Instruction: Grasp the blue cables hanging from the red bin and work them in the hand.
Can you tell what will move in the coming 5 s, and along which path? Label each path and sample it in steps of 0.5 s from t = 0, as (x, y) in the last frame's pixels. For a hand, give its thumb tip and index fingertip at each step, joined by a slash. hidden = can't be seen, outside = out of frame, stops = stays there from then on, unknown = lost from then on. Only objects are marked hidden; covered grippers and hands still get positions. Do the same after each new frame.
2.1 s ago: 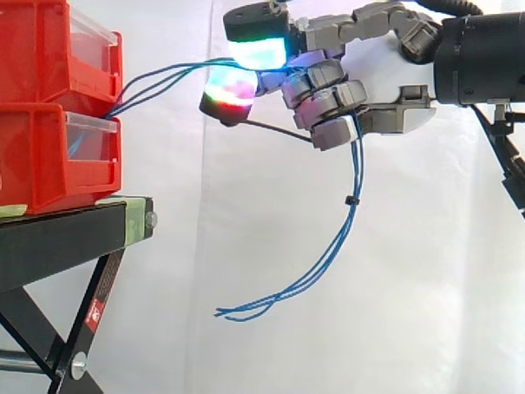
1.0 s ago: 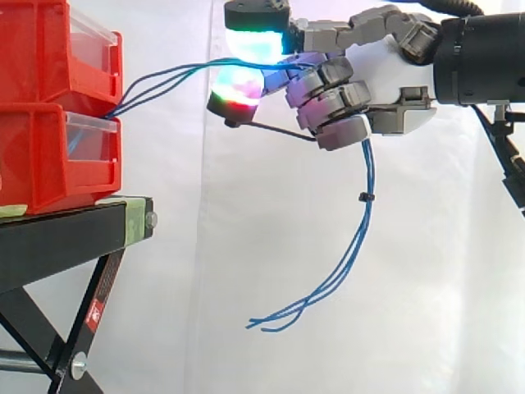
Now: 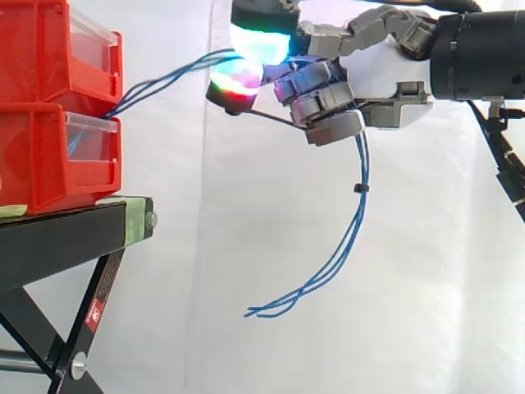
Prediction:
blue cable bundle: (363, 146) (359, 146) (361, 147) (364, 147) (365, 145) (357, 143) (363, 145) (368, 147) (365, 142) (358, 135) (359, 134)
five-fingered robot hand: (244, 44)/(234, 73) (248, 20)/(239, 66) (241, 44)/(231, 75) (240, 56)/(225, 79) (240, 55)/(224, 76) (240, 23)/(236, 59) (241, 30)/(236, 63) (243, 51)/(226, 74) (244, 45)/(223, 70) (240, 19)/(227, 55) (242, 15)/(238, 50)

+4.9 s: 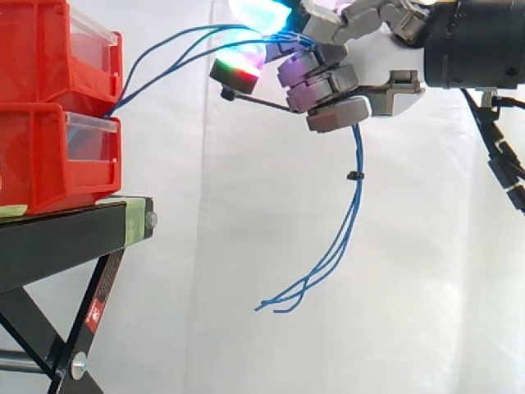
blue cable bundle: (358, 135) (365, 134) (366, 134) (359, 136) (362, 136) (371, 134) (368, 134) (364, 136) (361, 137) stops
five-fingered robot hand: (244, 12)/(240, 48) (234, 31)/(233, 61) (236, 30)/(230, 63) (244, 7)/(238, 58) (232, 25)/(235, 63) (231, 41)/(230, 68) (236, 55)/(226, 68) (241, 16)/(236, 63) (234, 26)/(235, 66) stops

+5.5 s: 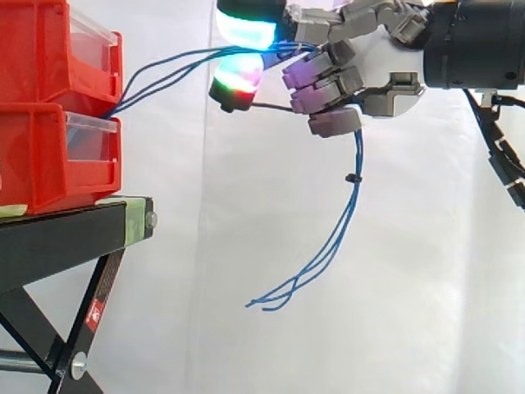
blue cable bundle: (358, 138) (360, 138) (359, 139) (358, 131) (354, 119) (349, 108) (365, 86) (394, 77) (372, 151) (386, 159) (389, 165)
five-fingered robot hand: (231, 29)/(237, 67) (234, 50)/(229, 75) (233, 63)/(226, 80) (232, 51)/(224, 68) (233, 25)/(221, 42) (235, 8)/(221, 22) (240, 20)/(225, 10) (250, 49)/(229, 3) (254, 0)/(224, 20) (251, 9)/(226, 42) (250, 44)/(230, 73)

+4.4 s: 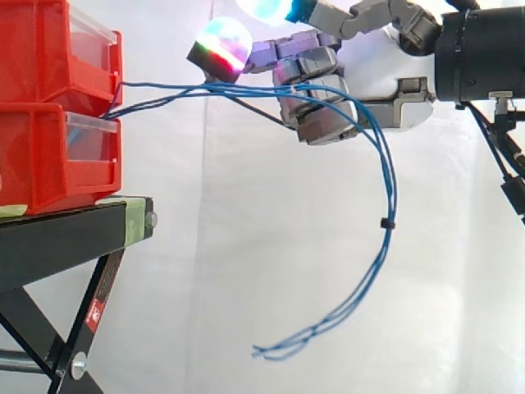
blue cable bundle: (386, 158) (389, 164) (392, 171) (396, 175) (399, 179) (402, 183) (403, 185) (402, 183) (403, 183) (411, 180) (404, 175)
five-fingered robot hand: (251, 2)/(226, 35) (250, 37)/(229, 66) (249, 71)/(232, 98) (252, 96)/(234, 116) (256, 120)/(237, 133) (259, 140)/(239, 149) (261, 145)/(238, 154) (262, 154)/(238, 162) (261, 155)/(242, 164) (259, 156)/(255, 166) (246, 134)/(243, 147)

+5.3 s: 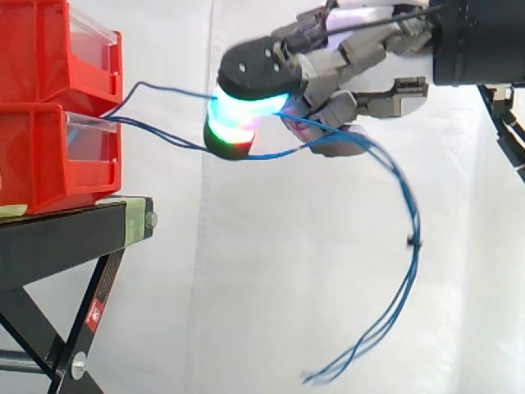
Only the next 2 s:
blue cable bundle: (394, 169) (373, 165) (347, 168) stops
five-fingered robot hand: (232, 101)/(230, 119) (221, 38)/(214, 47) (215, 0)/(204, 3) stops

